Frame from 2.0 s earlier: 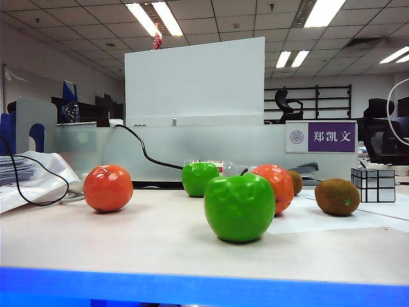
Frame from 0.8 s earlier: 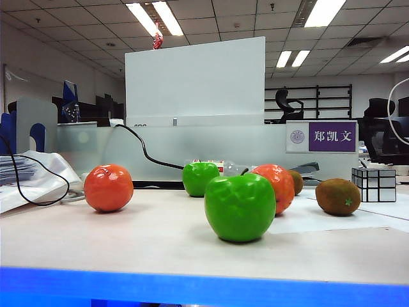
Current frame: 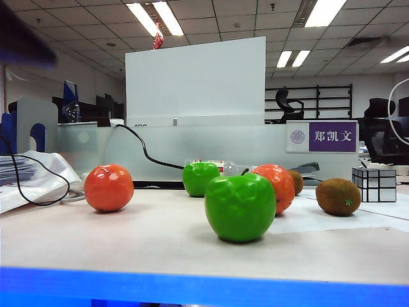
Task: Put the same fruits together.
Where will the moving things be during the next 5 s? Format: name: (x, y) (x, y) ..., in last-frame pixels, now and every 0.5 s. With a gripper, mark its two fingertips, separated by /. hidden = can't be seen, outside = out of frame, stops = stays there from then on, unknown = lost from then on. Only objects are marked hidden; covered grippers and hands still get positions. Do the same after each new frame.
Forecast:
brown kiwi: (337, 197) (337, 197) (337, 197) (337, 197) (337, 197) (334, 196) (314, 163) (307, 180) (307, 189) stops
robot's left gripper: (51, 64)/(54, 61) (72, 87)/(96, 69) (72, 88)/(96, 71) (73, 80)/(99, 58) stops
robot's right gripper: outside (308, 104)/(347, 118) (320, 133)/(365, 142) (322, 185)/(369, 192) (314, 203)/(360, 212) (322, 201)/(347, 206) (304, 165)/(326, 170) (295, 182)/(317, 185) (296, 195)/(318, 199) (286, 195)/(327, 201) (285, 175)/(324, 181)

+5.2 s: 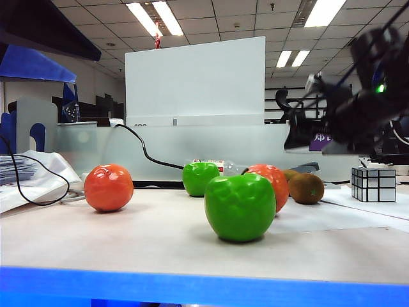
orange persimmon: (263, 190) (270, 190) (266, 190) (267, 190) (264, 191) (248, 164) (202, 152) (169, 170) (161, 186) (158, 190) (159, 189)
robot's left gripper: (73, 80)/(99, 58) (72, 80)/(98, 60) (72, 80)/(98, 60) (72, 80)/(98, 60) (72, 81)/(98, 61) (72, 81)/(98, 61) (62, 85)/(93, 71) (34, 104)/(72, 102) (29, 104)/(68, 104) stops
robot's right gripper: (285, 149)/(323, 155) (243, 146)/(280, 152) (248, 180)/(288, 182) (245, 182)/(285, 183) (242, 188)/(281, 189) (243, 181)/(273, 182) (192, 135)/(219, 141) (147, 162)/(175, 168) (145, 178)/(174, 184) (141, 184)/(170, 190) (136, 183)/(175, 191)

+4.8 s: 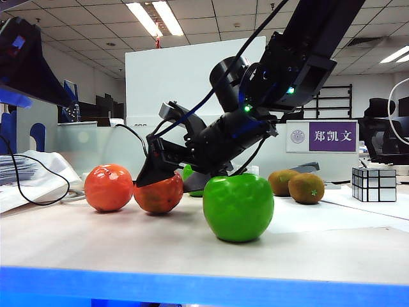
green apple: (238, 207) (238, 207) (238, 207) (238, 207) (238, 207) (231, 209) (220, 208) (212, 207) (212, 204) (240, 181) (227, 162)
robot's left gripper: (29, 104)/(68, 104) (29, 104)/(68, 104) (37, 104)/(74, 101) (43, 102)/(79, 97) (48, 99)/(82, 91) stops
robot's right gripper: (135, 183)/(176, 191) (138, 175)/(176, 182) (149, 124)/(186, 133) (199, 135)/(237, 140) (205, 152)/(248, 157) (209, 173)/(254, 171) (200, 199)/(247, 194) (192, 201)/(238, 197) (193, 198)/(232, 195) (224, 176)/(259, 176) (201, 159)/(233, 158)

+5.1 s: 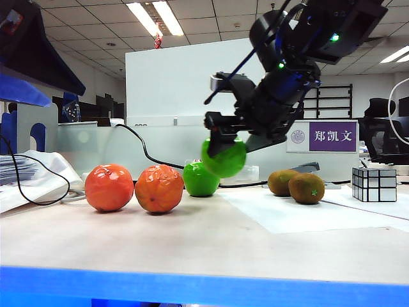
green apple: (224, 157) (232, 168) (227, 173) (224, 183) stops
robot's left gripper: (48, 104)/(82, 92) (50, 102)/(84, 90) (50, 102)/(84, 89) (50, 102)/(85, 89) (50, 102)/(85, 89) (50, 102)/(85, 89) (50, 102)/(84, 89) (46, 70)/(70, 62) outside outside outside
robot's right gripper: (210, 153)/(242, 151) (216, 169)/(247, 167) (212, 173)/(242, 171) (209, 181)/(239, 179) (208, 184)/(244, 183) (207, 180)/(245, 180) (210, 133)/(248, 136) (217, 24)/(254, 43) outside outside outside

